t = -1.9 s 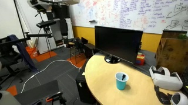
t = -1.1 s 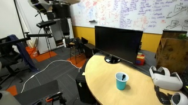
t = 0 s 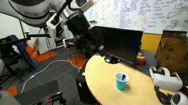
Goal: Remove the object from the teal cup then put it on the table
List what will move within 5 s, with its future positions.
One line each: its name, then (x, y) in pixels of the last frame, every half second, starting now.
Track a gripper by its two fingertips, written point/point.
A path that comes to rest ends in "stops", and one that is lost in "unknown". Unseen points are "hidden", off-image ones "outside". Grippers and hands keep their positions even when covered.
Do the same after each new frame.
gripper: (104, 54)/(93, 55) (114, 62)/(100, 59) (114, 65)/(100, 61) (118, 65)/(104, 60) (117, 68)/(103, 61) (119, 72)/(105, 65) (123, 75)/(108, 68) (125, 76)/(111, 70) (126, 78)/(112, 71) (128, 79)/(115, 74) (130, 78)/(117, 73)

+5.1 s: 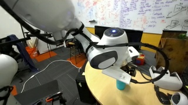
gripper: (130, 76)/(117, 72) (127, 72)/(115, 68) (127, 71)/(117, 67) (124, 74)/(117, 70) (124, 78)/(118, 74) (124, 78)/(118, 74) (123, 77)/(117, 74) (123, 77)/(117, 75) (124, 77)/(118, 75) (125, 77)/(119, 75) (126, 78)/(120, 76)

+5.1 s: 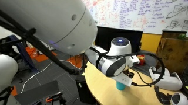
marker with black cap: hidden hidden hidden hidden hidden hidden (123, 78) (122, 75) (121, 71) (119, 65) (116, 62)
gripper: (126, 78)/(120, 76) (125, 78)/(120, 76) (125, 78)/(120, 76) (125, 78)/(120, 76) (126, 79)/(121, 77) (126, 78)/(123, 77) (125, 74)/(123, 74) (125, 71)/(122, 70) (123, 66)/(121, 66) (122, 59)/(119, 59) (118, 55)/(115, 54)

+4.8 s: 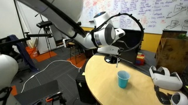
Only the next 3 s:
marker with black cap: (118, 61) (112, 62) (108, 64) (106, 70) (105, 75) stops
gripper: (119, 56)/(117, 56) (114, 55)/(112, 55) (110, 60)/(108, 59) (107, 63)/(105, 62) (108, 64)/(103, 62) (111, 64)/(102, 60) (112, 63)/(103, 60)

